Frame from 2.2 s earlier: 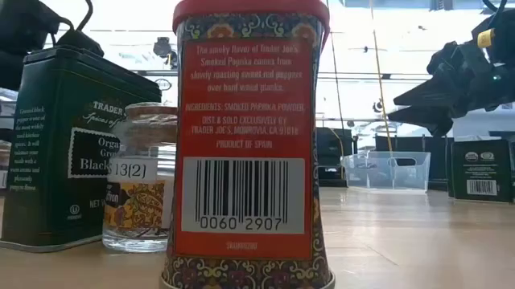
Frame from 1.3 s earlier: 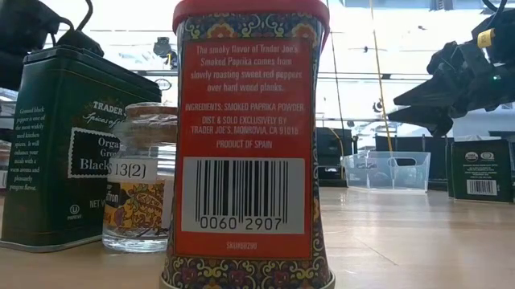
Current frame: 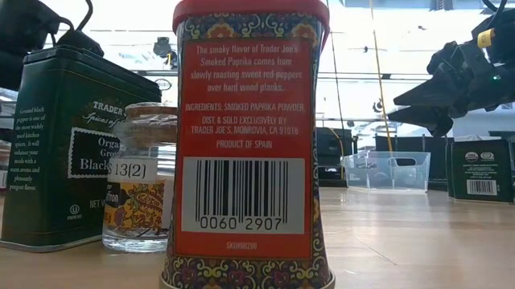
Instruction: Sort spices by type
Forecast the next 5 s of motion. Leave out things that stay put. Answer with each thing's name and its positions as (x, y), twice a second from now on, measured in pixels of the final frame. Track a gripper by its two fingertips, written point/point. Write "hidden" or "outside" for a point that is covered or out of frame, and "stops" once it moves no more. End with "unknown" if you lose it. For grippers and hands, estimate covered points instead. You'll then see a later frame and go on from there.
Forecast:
robot's left gripper: (144, 112)/(140, 104) (144, 112)/(140, 104) (144, 112)/(141, 102) (143, 116)/(142, 99) (147, 78)/(136, 57) (155, 45)/(144, 24) (176, 30)/(167, 13) (187, 44)/(180, 30) (192, 52)/(187, 40) stops
robot's right gripper: (393, 103)/(389, 117) (393, 103)/(389, 117) (392, 97)/(387, 111) (391, 52)/(384, 72) (371, 33)/(367, 53) (347, 34)/(346, 51) (372, 64)/(369, 76) (420, 95)/(423, 102) (423, 105)/(430, 107) (438, 136)/(446, 136) (445, 149)/(454, 148)

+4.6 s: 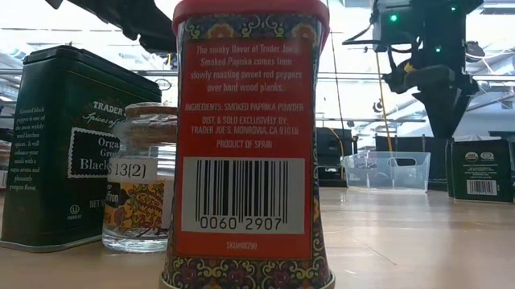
green spice tin with barcode: (481, 171) (487, 171) (493, 171) (499, 171) (505, 171) stops
green black pepper tin: (468, 170) (468, 170) (468, 170) (468, 170) (468, 170) (454, 160) (413, 120) (381, 102) (376, 132) (371, 140) (367, 152)
robot's right gripper: (440, 139)/(448, 139) (448, 151)/(457, 150) (455, 152)/(463, 151) (469, 152)/(474, 149) (471, 151)/(475, 150) (467, 148)/(469, 147) (416, 98)/(417, 100) (384, 88)/(382, 87) (376, 118)/(374, 116) (371, 127)/(368, 125) (370, 144)/(367, 142)

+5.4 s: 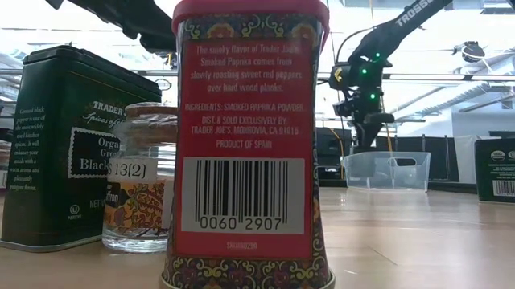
green black pepper tin: (365, 161) (363, 162) (362, 162) (362, 173) stops
robot's left gripper: (192, 50)/(186, 37) (192, 50)/(186, 37) (192, 50)/(186, 37) (192, 51)/(186, 37) (192, 51)/(186, 37) (200, 43)/(195, 27) (197, 68)/(196, 55) (142, 84)/(136, 67) (112, 91)/(114, 82) (160, 63)/(157, 54) (166, 75)/(164, 67)
robot's right gripper: (364, 149)/(360, 147) (362, 149)/(359, 147) (363, 149)/(358, 147) (364, 149)/(358, 146) (362, 143)/(357, 139) (343, 134)/(339, 133) (331, 117)/(325, 121) (310, 87)/(299, 93) (275, 69)/(263, 67) (255, 81)/(244, 74) (242, 105)/(231, 100)

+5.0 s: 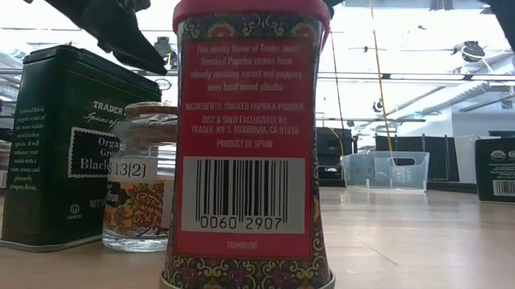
robot's right gripper: (242, 105)/(231, 100) (254, 131)/(238, 128) (253, 131)/(233, 126) (257, 138)/(228, 130) (259, 150)/(231, 143) (261, 151)/(237, 145) (265, 157)/(241, 151) (261, 156)/(239, 151) (254, 154)/(242, 151) (253, 126)/(242, 124) (293, 83)/(288, 83)

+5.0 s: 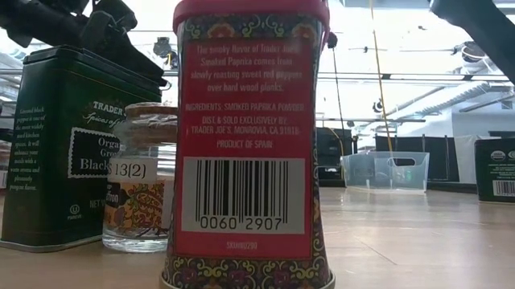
green black pepper tin: hidden hidden (366, 129) (366, 136) (366, 149) (366, 161) (366, 166) (366, 166) (366, 168) (367, 171) (368, 173)
robot's left gripper: (166, 84)/(163, 74) (166, 85)/(162, 75) (165, 86)/(160, 77) (165, 87)/(161, 77) (165, 87)/(161, 77) (165, 87)/(161, 77) (165, 87)/(161, 77) (165, 87)/(161, 77) (165, 87)/(161, 77) (165, 87)/(161, 77) (154, 66)/(151, 50)
robot's right gripper: (293, 83)/(288, 83) (330, 102)/(328, 103) (365, 108)/(362, 109) (370, 130)/(367, 129) (368, 145)/(364, 144) (367, 156)/(364, 155) (366, 156)/(363, 155) (367, 156)/(363, 155) (370, 155)/(365, 153) (363, 137)/(356, 135) (323, 109)/(318, 108)

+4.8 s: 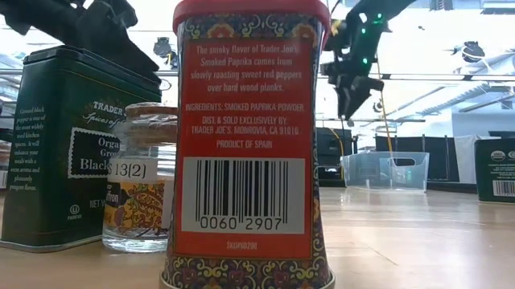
robot's left gripper: (160, 82)/(157, 69) (118, 75)/(117, 53) (58, 99)/(76, 80) (32, 82)/(55, 76) (11, 96)/(34, 98) outside/(21, 121) outside/(13, 132) outside/(12, 146) outside/(13, 148) outside/(4, 146) (20, 102)/(30, 103)
robot's right gripper: (344, 120)/(338, 117) (305, 92)/(297, 92) (291, 71)/(281, 71) stops

